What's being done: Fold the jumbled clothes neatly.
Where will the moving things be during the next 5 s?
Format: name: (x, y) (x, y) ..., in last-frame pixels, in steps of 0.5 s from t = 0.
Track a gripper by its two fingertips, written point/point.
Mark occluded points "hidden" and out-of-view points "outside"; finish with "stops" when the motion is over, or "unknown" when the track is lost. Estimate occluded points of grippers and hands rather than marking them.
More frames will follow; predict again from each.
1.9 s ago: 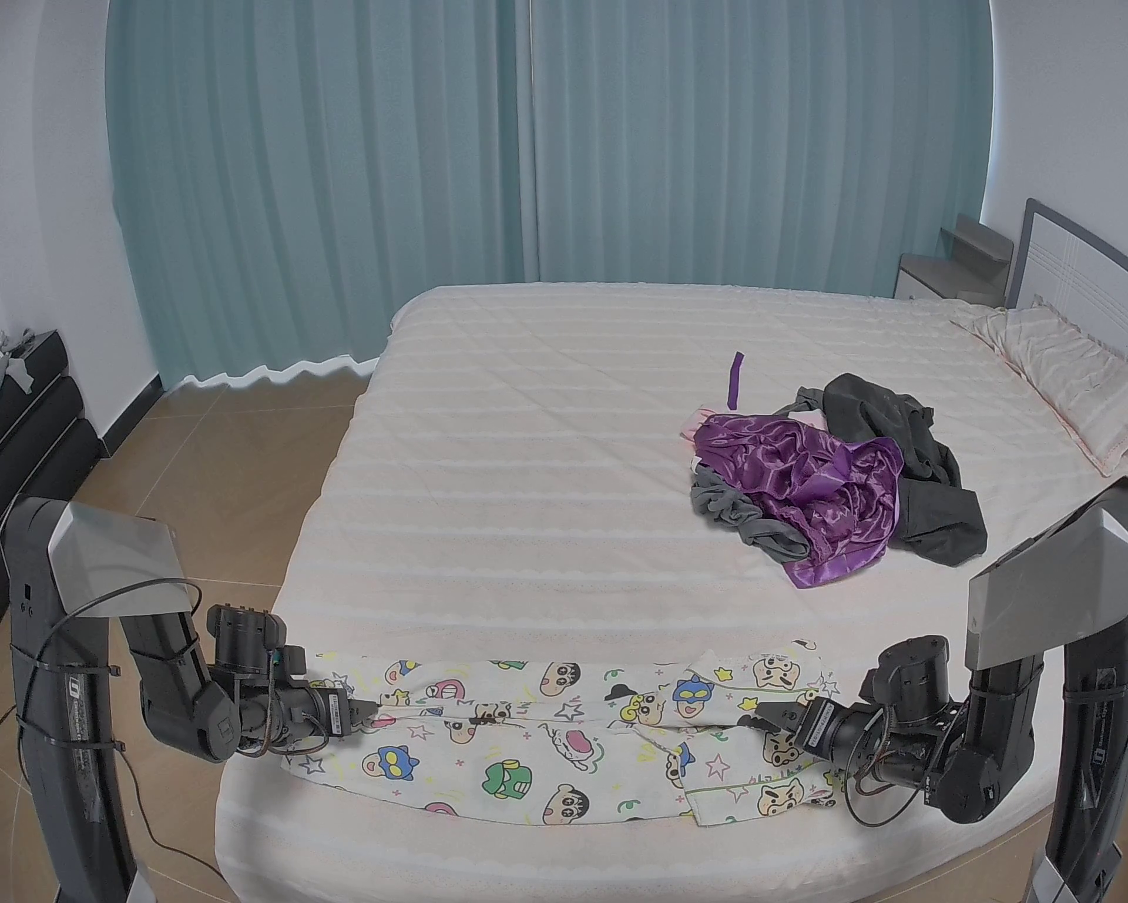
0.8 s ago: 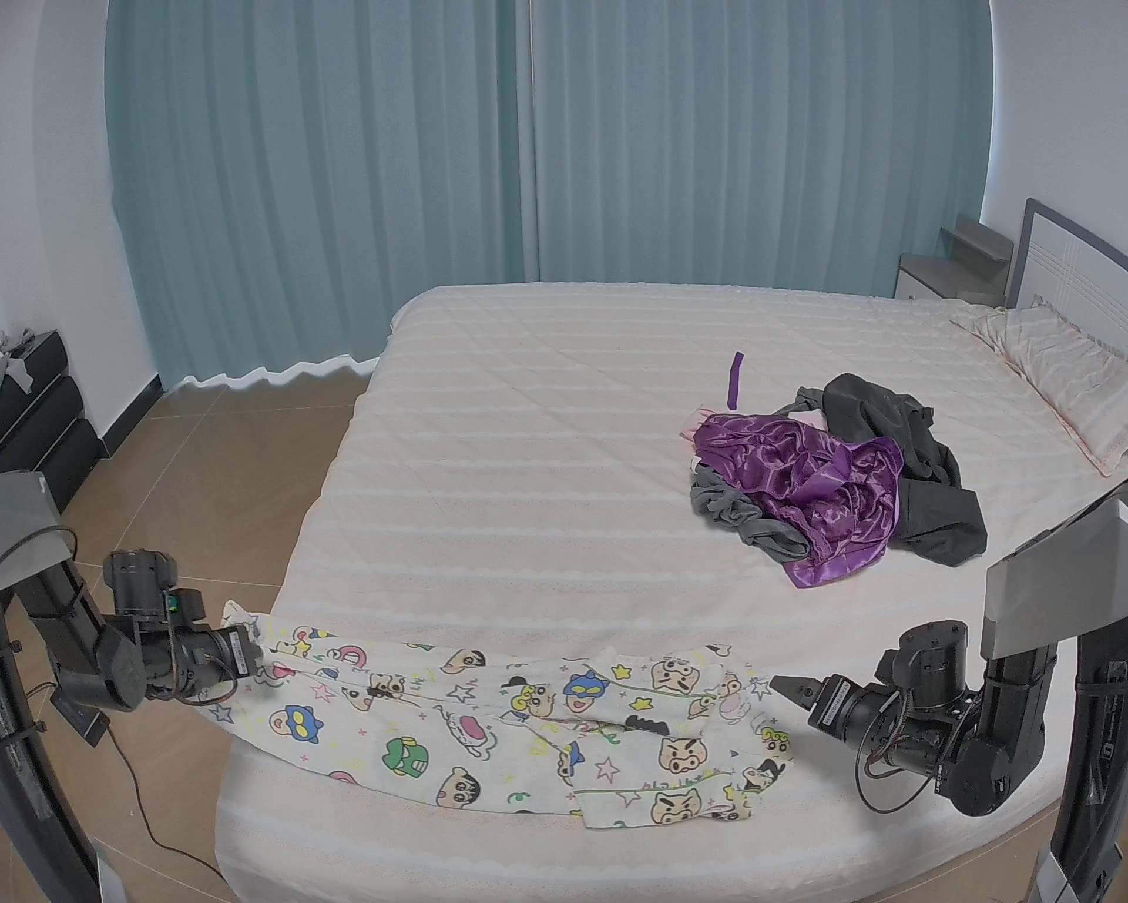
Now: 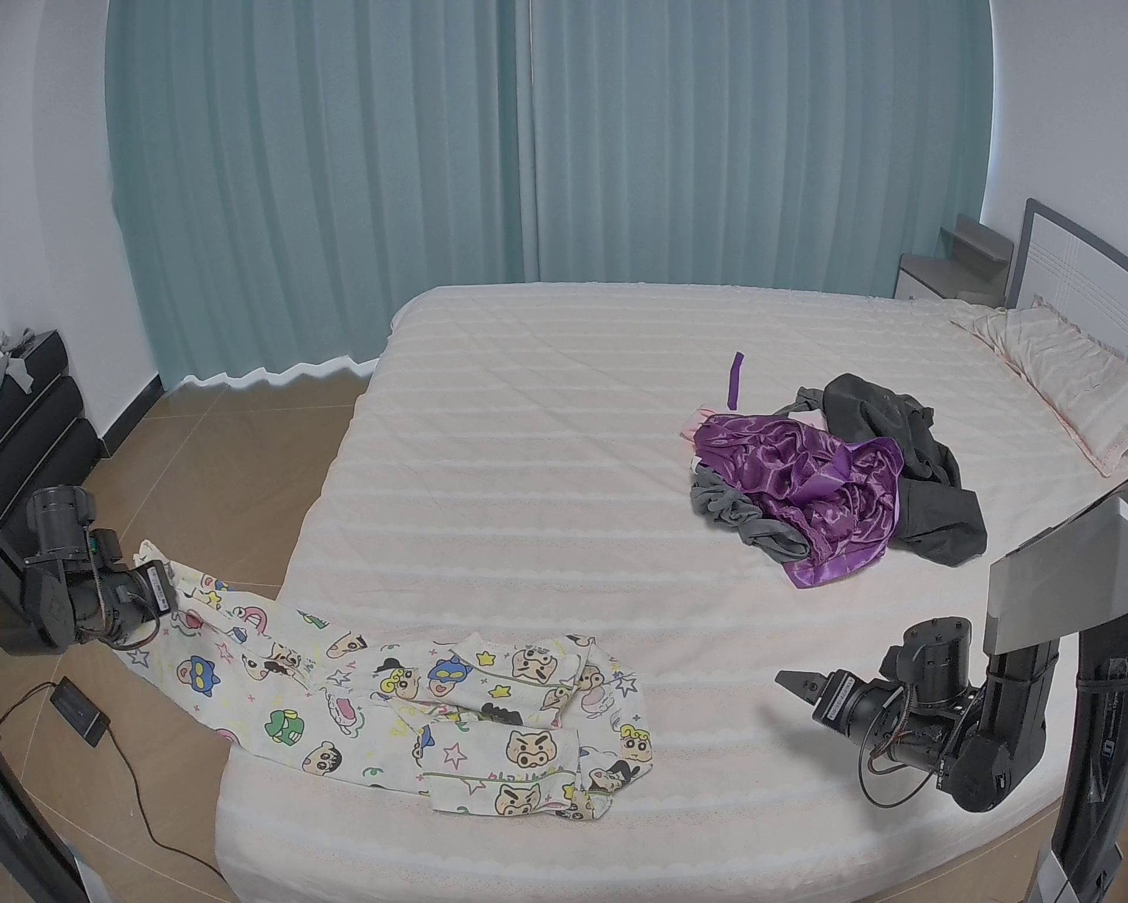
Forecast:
white cartoon-print shirt: (391, 709) (444, 718) (492, 723) (500, 725) (503, 727) (504, 727) (502, 718) (505, 700) (535, 697) (565, 694) (590, 691)
robot's left gripper: (170, 595)/(174, 594) (341, 625)/(347, 624) (507, 687)/(514, 686) (535, 697)/(561, 694) (511, 700)/(609, 684) (468, 676)/(569, 647) (383, 749)/(455, 695) (378, 735)/(440, 674) (367, 730)/(416, 663) (375, 728)/(417, 662) (377, 755)/(421, 692)
robot's right gripper: (781, 676)/(833, 708) (780, 677)/(832, 709) (776, 680)/(828, 711) (773, 682)/(826, 712) (772, 686)/(825, 715) (771, 687)/(824, 717) (766, 697)/(821, 724) (762, 703)/(818, 730) (750, 706)/(808, 730) (682, 728)/(748, 740) (639, 742)/(711, 749)

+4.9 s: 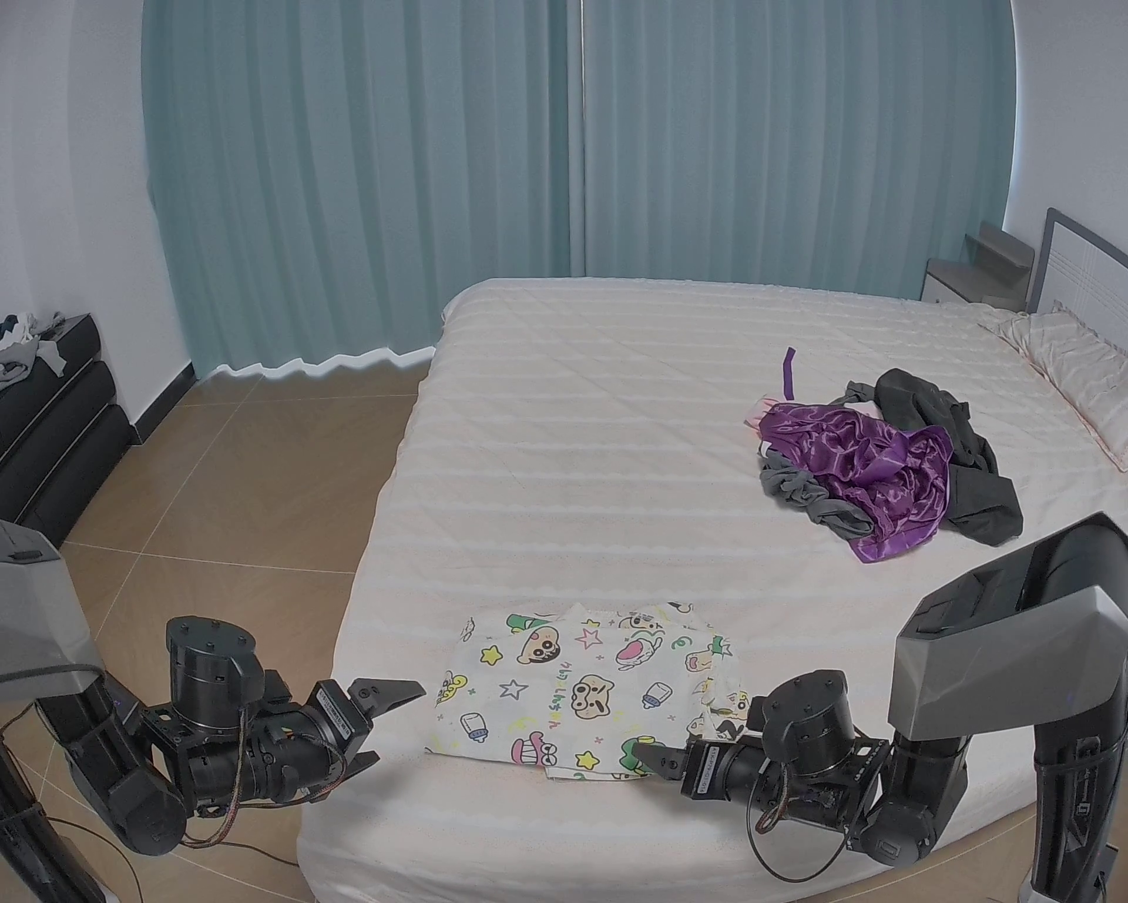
robot's right gripper: (641, 743)/(713, 750) (666, 748)/(688, 750) (713, 754)/(717, 754) (695, 721)/(763, 729) (685, 623)/(751, 645) (672, 626)/(737, 647) (710, 628)/(712, 629) (725, 594)/(728, 595) (731, 593)/(733, 594) (729, 601)/(735, 604) (710, 619)/(769, 647)

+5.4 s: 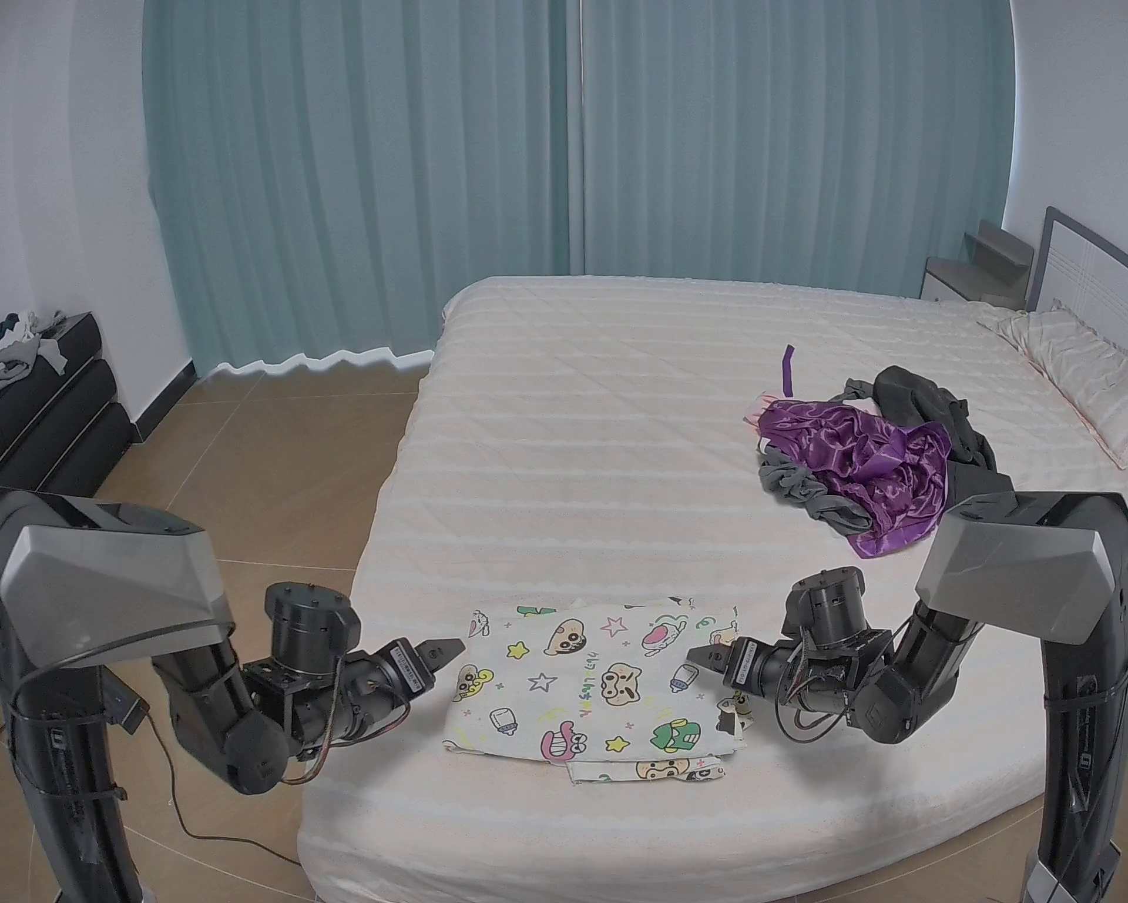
robot's left gripper: (396, 685)/(458, 646) (441, 676)/(509, 654) (493, 675)/(542, 662) (518, 669)/(525, 666) (521, 664)/(528, 661) (521, 660)/(528, 657) (521, 660)/(528, 656) (521, 660)/(528, 656) (515, 665)/(528, 658) (437, 663)/(497, 619) (414, 626)/(462, 572)
robot's right gripper: (693, 653)/(755, 676) (664, 674)/(733, 684) (663, 676)/(711, 683) (701, 673)/(705, 675) (702, 663)/(706, 665) (712, 657)/(716, 659) (717, 654)/(721, 656) (721, 652)/(725, 655) (719, 661)/(728, 665) (706, 683)/(773, 698) (708, 734)/(751, 735)

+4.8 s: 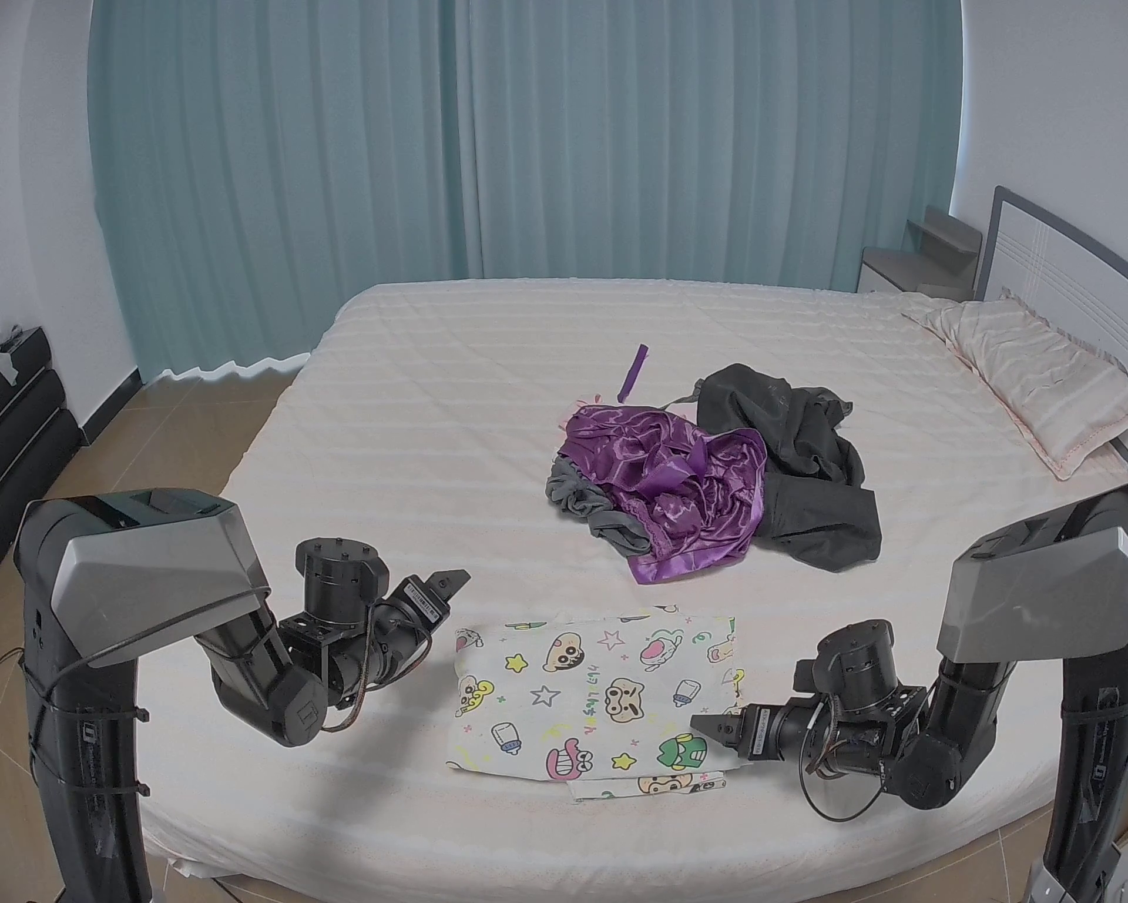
robot's left gripper: (415, 631)/(464, 577) (413, 627)/(462, 573) (419, 630)/(468, 577) (420, 630)/(469, 577) (423, 633)/(472, 581) (424, 635)/(473, 583) (448, 630)/(497, 577) (497, 647)/(554, 597) (500, 680)/(567, 643) (454, 599)/(521, 556) (301, 502)/(371, 445)
robot's right gripper: (696, 717)/(764, 720) (741, 747)/(744, 747) (740, 745)/(767, 740) (699, 636)/(763, 643) (696, 627)/(734, 637) (729, 619)/(732, 620) (713, 610)/(759, 627) (713, 613)/(771, 634) (716, 614)/(775, 636) (736, 554)/(798, 581) (848, 504)/(915, 531)

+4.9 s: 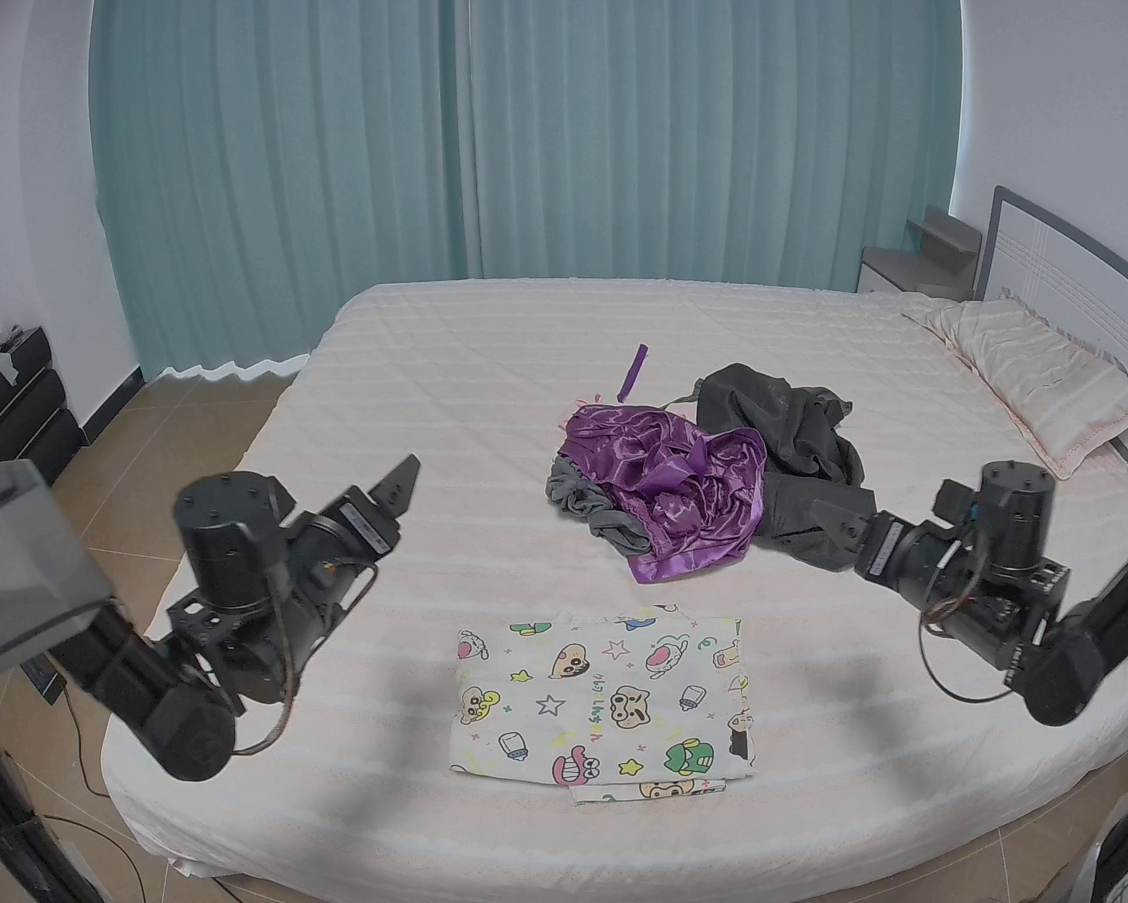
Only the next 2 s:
robot's left gripper: (339, 517)/(410, 464) (151, 505)/(205, 435) (9, 609)/(38, 562) outside (12, 739)/(81, 755)
robot's right gripper: (817, 508)/(884, 537) (986, 572)/(1041, 580) (1064, 709)/(1114, 689) (1075, 745)/outside (1054, 769)/(1120, 710)

